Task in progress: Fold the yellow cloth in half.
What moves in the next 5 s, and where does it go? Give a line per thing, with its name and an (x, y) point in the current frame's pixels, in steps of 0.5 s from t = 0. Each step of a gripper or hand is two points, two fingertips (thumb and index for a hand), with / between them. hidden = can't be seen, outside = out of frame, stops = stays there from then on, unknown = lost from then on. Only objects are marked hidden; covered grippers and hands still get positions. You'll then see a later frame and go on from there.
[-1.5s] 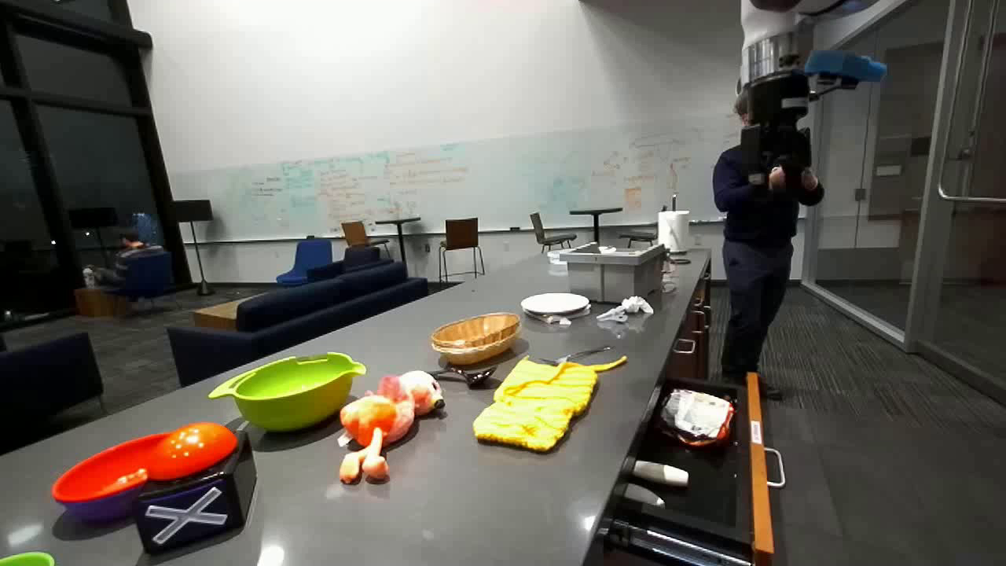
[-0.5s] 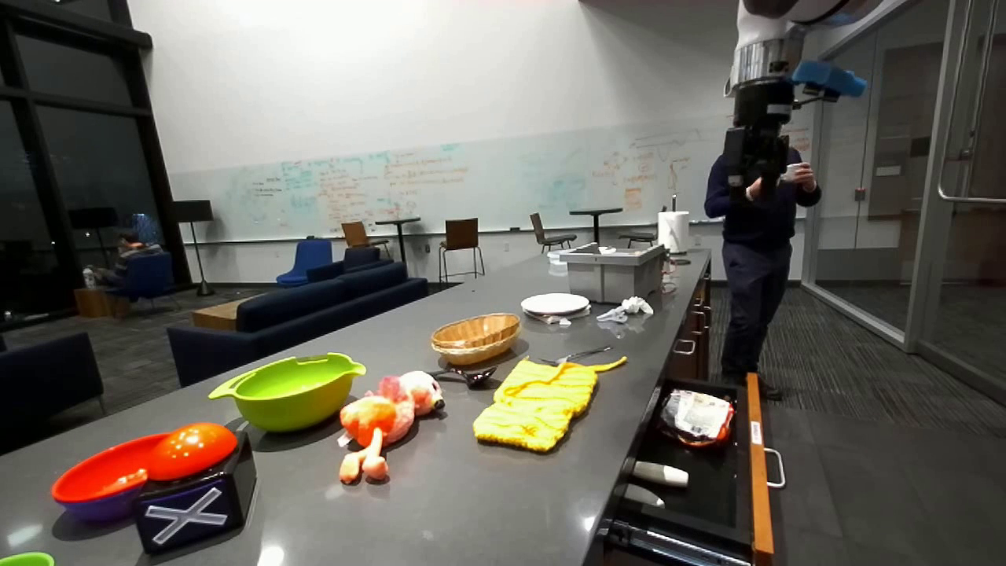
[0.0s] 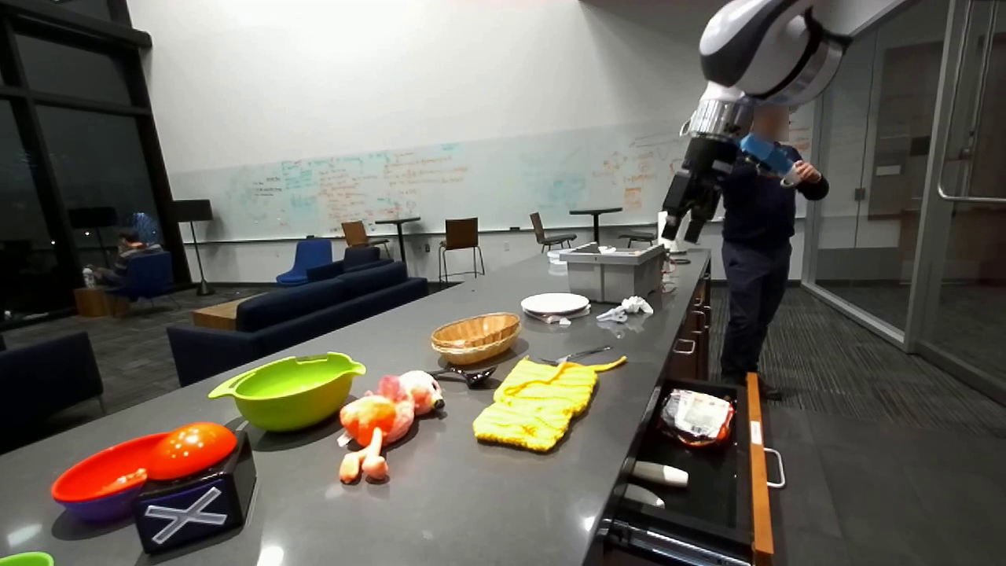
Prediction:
black robot gripper: (668, 237)/(692, 241) (649, 269)/(670, 270) (629, 301)/(649, 300) (610, 329)/(627, 327) (572, 336)/(591, 333) (565, 364)/(581, 361) (564, 376)/(579, 370) (555, 360)/(568, 355) (565, 368)/(574, 360) (584, 390)/(590, 377) (582, 386)/(586, 376)
human hand on the left: (769, 167)/(773, 167) (775, 166)/(776, 166) (780, 165)/(778, 166) (787, 163)/(780, 164) (794, 148)/(800, 145) (776, 161)/(784, 161) (786, 165)/(792, 165) (782, 172)/(788, 172) (780, 177)/(787, 177) stops
human hand on the right: (800, 162)/(791, 170) (799, 165)/(788, 174) (798, 168)/(786, 177) (798, 172)/(784, 181) (806, 168)/(795, 173) (806, 156)/(798, 164) (811, 163)/(803, 169) (805, 167)/(799, 175) (804, 174)/(797, 183) (806, 182)/(798, 190) (804, 182)/(796, 190)

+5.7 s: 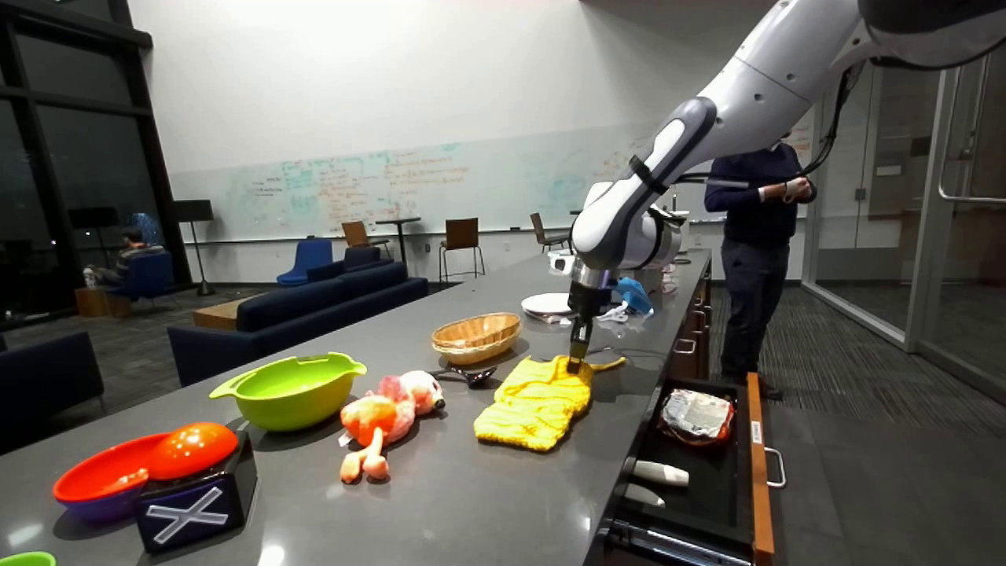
yellow knitted cloth: (536, 402) (550, 394) (564, 385) (576, 380) (582, 394) (587, 407) (588, 413) (584, 413) (575, 417) (566, 415) (559, 412)
white cup: (794, 190) (776, 200) (758, 209) (740, 219) (721, 231) (702, 243) (691, 249) stops
black robot gripper: (572, 373)/(575, 368) (579, 356)/(583, 352) (587, 340)/(591, 336) (594, 332)/(598, 328) (602, 360)/(602, 349) (609, 387)/(606, 369) (595, 404)/(592, 383) (567, 417)/(567, 395) (553, 439)/(552, 415) (543, 433)/(543, 420) (538, 425)/(538, 418)
human hand on the left: (786, 186)/(794, 186) (764, 195)/(771, 197) (742, 203)/(748, 209) (723, 213)/(727, 221) (718, 224)/(718, 231) (712, 235)/(709, 242) (733, 234)/(729, 241) (777, 222)/(777, 229) (817, 214)/(825, 219) (882, 206)/(891, 212) (965, 198)/(972, 205)
human hand on the right: (800, 179)/(791, 187) (783, 189)/(772, 200) (765, 199)/(754, 213) (759, 210)/(746, 226) (797, 225)/(783, 242) (836, 240)/(819, 257) (845, 240)/(830, 256) (836, 226)/(824, 238) (839, 211)/(828, 217) (892, 200)/(893, 209) outside

